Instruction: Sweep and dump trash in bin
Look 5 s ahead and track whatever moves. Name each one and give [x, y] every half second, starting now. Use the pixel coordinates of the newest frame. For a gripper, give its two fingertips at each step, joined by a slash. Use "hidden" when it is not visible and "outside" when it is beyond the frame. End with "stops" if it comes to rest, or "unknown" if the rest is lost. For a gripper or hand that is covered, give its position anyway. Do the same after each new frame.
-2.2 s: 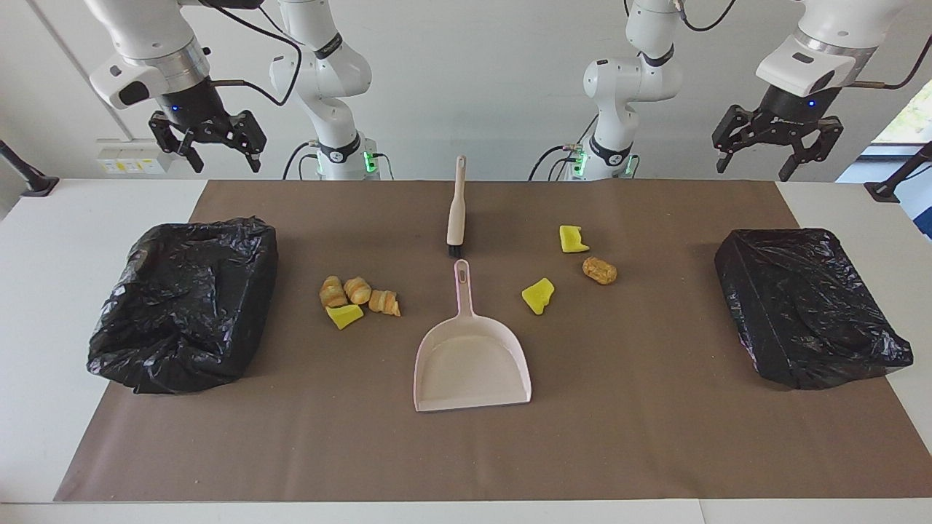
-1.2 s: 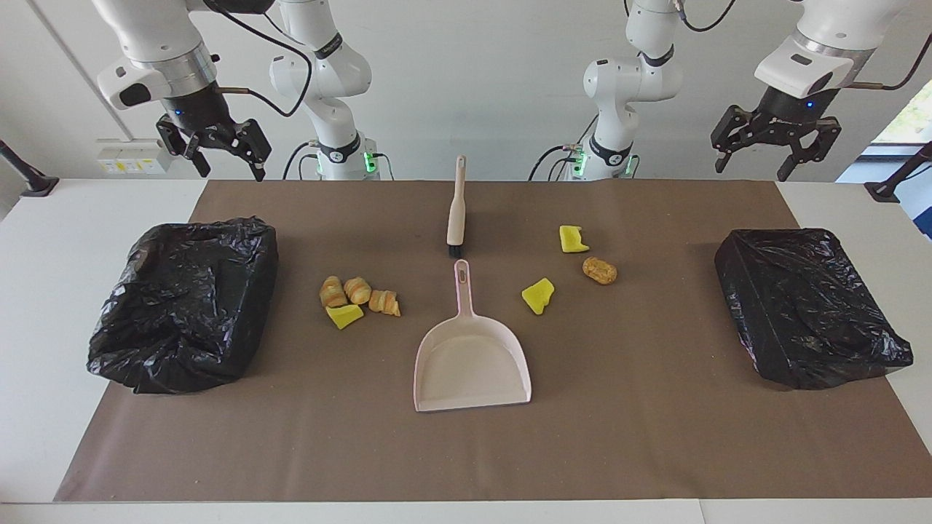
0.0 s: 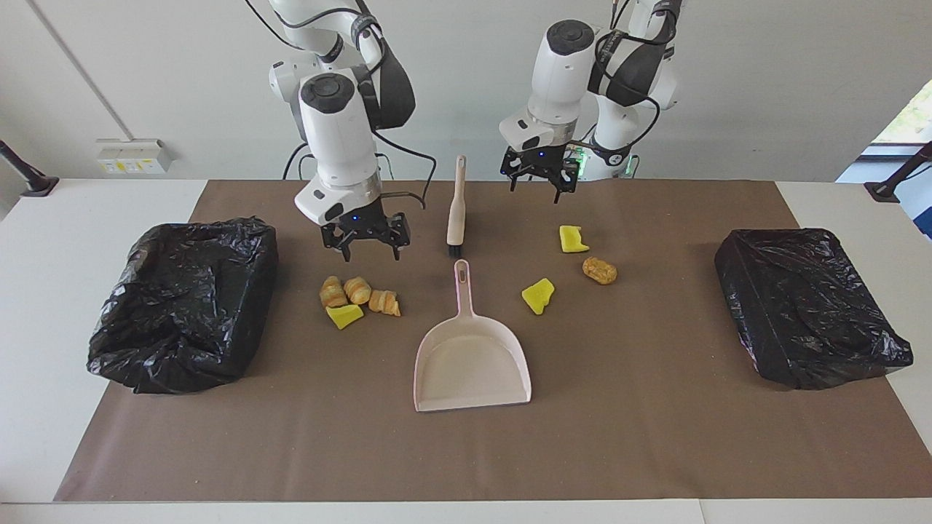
pink dustpan: [470, 355] [470, 355] [470, 355] [470, 355] [470, 355] [472, 354] [473, 323] [478, 306] [482, 290] stops
beige hand brush with black bristles: [457, 213] [457, 213] hidden hidden hidden [543, 234] [621, 255] [620, 262] [613, 268] [561, 270] [538, 258]
yellow sponge piece: [537, 295] [537, 295] [537, 295] [537, 295] [537, 295] [537, 295] [537, 295] [539, 293] [540, 289] [527, 285] [498, 292]
brown oval bread roll: [599, 271] [599, 271] [599, 271] [599, 271] [599, 271] [599, 271] [599, 271] [593, 271] [585, 270] [527, 264] [508, 266]
robot's left gripper: [514, 190]/[553, 200] [471, 181]/[505, 190] [443, 174]/[475, 182] [456, 184]/[466, 185] [478, 176]/[488, 176] [530, 195]/[540, 195] [598, 216]/[609, 214] [624, 222]/[634, 218] [592, 235]/[601, 233] [542, 236]/[552, 236] [497, 224]/[507, 224]
robot's right gripper: [352, 260]/[397, 259] [390, 281]/[434, 279] [430, 300]/[472, 296] [445, 296]/[485, 290] [445, 297]/[476, 293] [451, 295]/[464, 293] [427, 269]/[439, 263] [422, 281]/[427, 270] [426, 280]/[428, 269] stops

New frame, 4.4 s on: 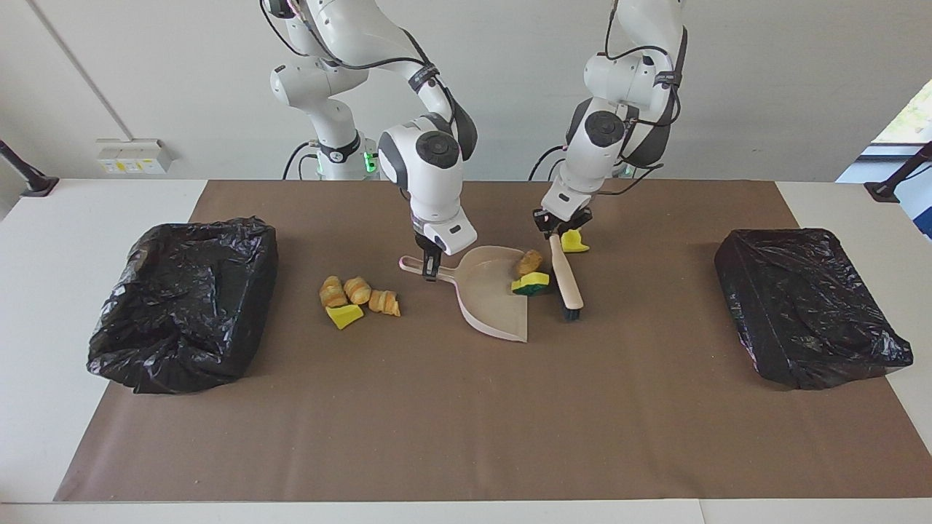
pink dustpan: [486, 290] [486, 290] [486, 291] [486, 291] [486, 291] [486, 291] [486, 291] [486, 291] [486, 291] [476, 296] [429, 298]
beige hand brush with black bristles: [564, 271] [540, 259] [523, 246] [564, 216] [578, 197] [564, 223] [547, 240] [514, 246] [510, 244] [532, 214] [505, 200]
yellow sponge piece: [530, 284] [501, 291] [475, 298] [475, 298] [475, 298] [475, 298] [476, 298] [476, 299] [473, 300] [462, 304] [411, 304]
L-shaped yellow sponge piece: [572, 239] [572, 239] [572, 239] [572, 239] [572, 239] [566, 251] [537, 272] [509, 286] [498, 288] [495, 290] [450, 295]
brown oval bread roll: [529, 263] [510, 266] [492, 268] [495, 268] [495, 268] [495, 268] [495, 268] [485, 271] [477, 275] [467, 278] [423, 277]
robot's left gripper: [548, 238]/[558, 238] [500, 224]/[509, 224] [505, 211]/[515, 210] [545, 182]/[554, 179] [552, 174]/[559, 168] [532, 202]/[538, 197] [523, 219]/[531, 215] [491, 217]/[500, 216] [492, 210]/[502, 209] [518, 177]/[529, 176] [492, 171]/[502, 170]
robot's right gripper: [432, 280]/[434, 269] [432, 280]/[434, 269] [430, 282]/[432, 271] [430, 282]/[432, 271] [431, 282]/[433, 271] [431, 282]/[433, 271] [432, 282]/[433, 271] [432, 281]/[434, 271] [432, 281]/[434, 271] [421, 283]/[424, 272] [371, 273]/[377, 262]

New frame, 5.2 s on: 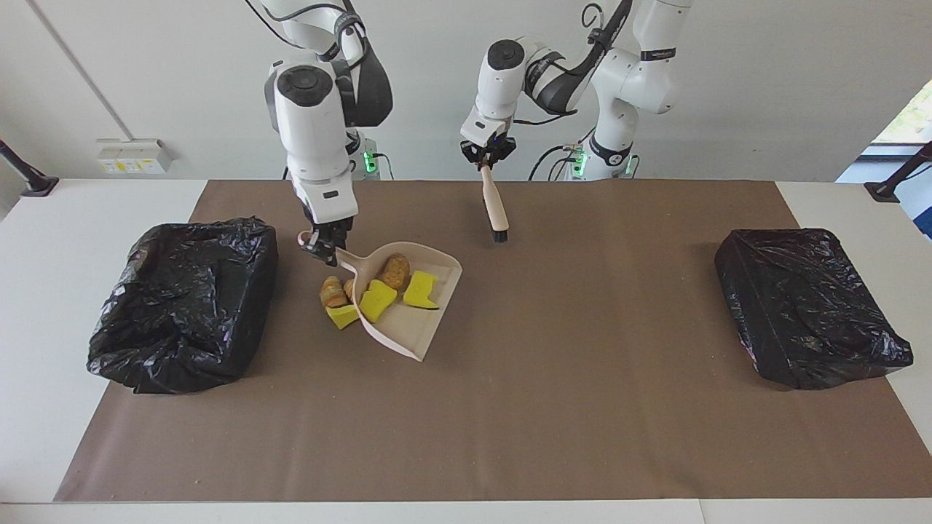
pink dustpan: [398, 294] [272, 263] [170, 248] [152, 249] [139, 245] [156, 232] [224, 240] [325, 281] [416, 328] [468, 365] [492, 357]
yellow sponge piece: [377, 300] [246, 268] [150, 253] [169, 265] [193, 279] [196, 292] stops
L-shaped yellow sponge piece: [419, 291] [295, 260] [202, 253] [215, 268] stops
brown oval bread roll: [393, 272] [274, 241] [190, 232] [231, 253] [242, 258] stops
robot's left gripper: [478, 169]/[487, 169] [473, 174]/[481, 173] [470, 180]/[489, 179] [476, 195]/[511, 198] [526, 205]/[568, 213] [583, 199]/[634, 208] [678, 179]/[735, 185] [710, 182]/[768, 188] [746, 183]/[804, 187] [730, 175]/[786, 180] [729, 164]/[785, 169]
robot's right gripper: [328, 263]/[335, 252] [199, 226]/[210, 215] [89, 201]/[102, 191] [69, 211]/[77, 198] [65, 211]/[70, 198] [54, 193]/[60, 180] [163, 181]/[173, 172] [279, 211]/[293, 206] [386, 262]/[401, 259] [452, 301]/[466, 300] [477, 295]/[491, 294]

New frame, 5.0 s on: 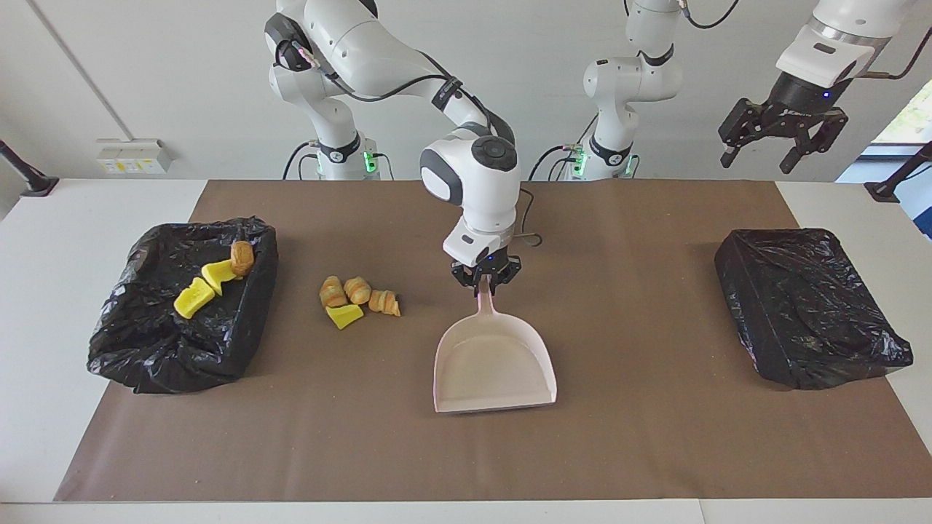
pink dustpan: [492, 357] [491, 357] [491, 360] [491, 360] [491, 360] [491, 360] [489, 360] [491, 361] [505, 348] [504, 326] [496, 304]
beige hand brush with black bristles: hidden hidden hidden [485, 199] [485, 199] [485, 199] [484, 200] [478, 202] [449, 206] [426, 208] [388, 215]
robot's left gripper: [729, 164]/[785, 169] [722, 169]/[779, 173] [700, 179]/[757, 186] [612, 243]/[665, 256] [509, 267]/[554, 277] [462, 291]/[502, 294] [471, 301]/[493, 301] [478, 303]/[492, 303] [521, 291]/[535, 295] [549, 280]/[558, 290] [549, 275]/[553, 287]
robot's right gripper: [477, 295]/[491, 294] [469, 296]/[495, 294] [465, 258]/[506, 255] [476, 188]/[512, 184] [463, 173]/[495, 170] [464, 172]/[495, 169] [467, 174]/[487, 172] [470, 181]/[479, 181] [435, 177]/[445, 177] [423, 176]/[433, 176] [379, 179]/[389, 178]

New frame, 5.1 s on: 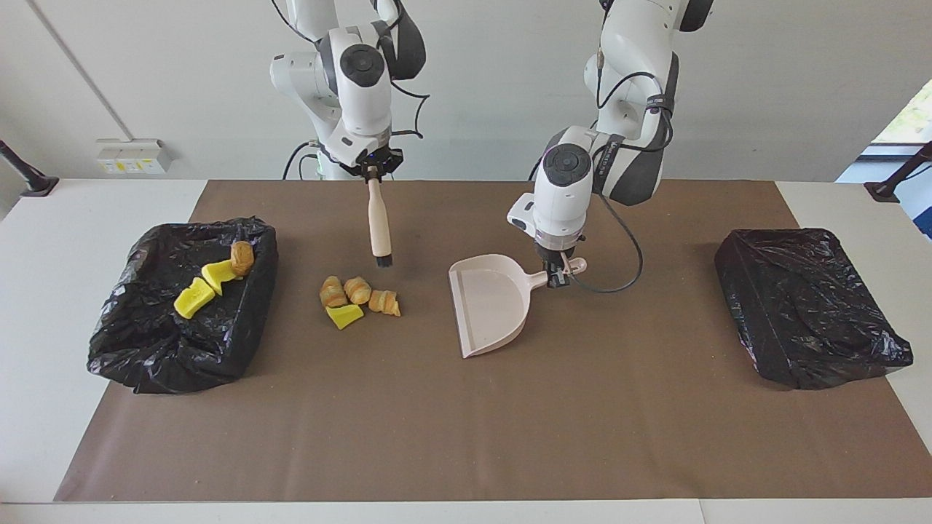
pink dustpan: [495, 300] [491, 288] [489, 280] [491, 278] [492, 277] [494, 277] [494, 277] [498, 284] [536, 299] [587, 302] [662, 294]
beige hand brush with black bristles: [379, 217] [338, 251] [304, 286] [346, 287] [395, 285] [447, 273] [438, 261] [423, 268] [473, 259] [459, 235] [445, 214]
yellow sponge wedge: [344, 314] [344, 314] [344, 314] [379, 309] [417, 304] [470, 294] [468, 293] [471, 298] [502, 310] [554, 315] [630, 305]
small croissant: [332, 293] [332, 293] [332, 293] [371, 288] [412, 284] [468, 272] [472, 274] [476, 281] [510, 293] [561, 297] [636, 287]
small croissant: [357, 290] [357, 290] [357, 290] [392, 283] [430, 275] [482, 262] [485, 261] [490, 268] [523, 281] [574, 285] [648, 275]
small croissant: [384, 303] [384, 303] [384, 303] [412, 301] [443, 300] [494, 293] [497, 293] [501, 299] [537, 315] [591, 320] [669, 311]
robot's left gripper: [548, 274]/[552, 286] [543, 265]/[546, 277] [540, 259]/[543, 270] [540, 256]/[543, 267] [543, 253]/[546, 264] [544, 253]/[548, 264] [545, 253]/[549, 264] [549, 258]/[553, 269] [586, 270]/[592, 281] [641, 273]/[648, 285] [723, 263]/[732, 274]
robot's right gripper: [369, 181]/[379, 180] [328, 212]/[339, 211] [289, 248]/[300, 247] [317, 253]/[328, 252] [386, 250]/[396, 248] [437, 239]/[447, 237] [426, 220]/[437, 218] [413, 232]/[424, 230] [464, 224]/[474, 222] [452, 199]/[462, 198] [437, 177]/[447, 177]

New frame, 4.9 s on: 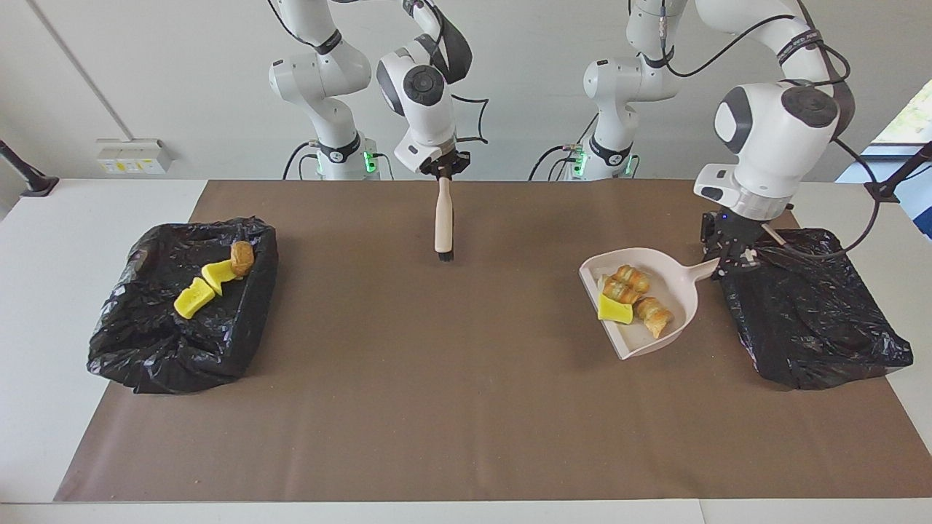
pink dustpan: [647, 297] [749, 275] [821, 257] [862, 256] [883, 250] [883, 238] [818, 262] [725, 302] [616, 343] [515, 360] [481, 367]
yellow sponge wedge: [615, 309] [721, 286] [792, 272] [793, 289] [800, 299] [801, 298] hidden [801, 298] stops
small croissant: [620, 290] [723, 269] [791, 253] [794, 271] [794, 278] [794, 277] hidden [794, 277] stops
small croissant: [633, 278] [728, 257] [793, 240] [819, 242] [806, 243] [809, 247] hidden [810, 247] stops
small croissant: [652, 314] [761, 293] [836, 272] [856, 274] [828, 290] [825, 295] hidden [826, 295] stops
robot's left gripper: [708, 266]/[717, 278] [805, 242]/[818, 253] [877, 211]/[892, 220] [931, 208]/outside outside outside [890, 211]/[904, 223] [779, 241]/[794, 252] [627, 270]/[644, 275] [510, 295]/[525, 296] [463, 306]/[477, 305]
robot's right gripper: [440, 178]/[450, 178] [446, 181]/[456, 181] [449, 184]/[458, 183] [449, 188]/[459, 187] [453, 185]/[487, 182] [436, 191]/[475, 189] [366, 199]/[411, 199] [281, 186]/[331, 189] [214, 161]/[266, 163] [196, 148]/[249, 149] [204, 148]/[258, 148]

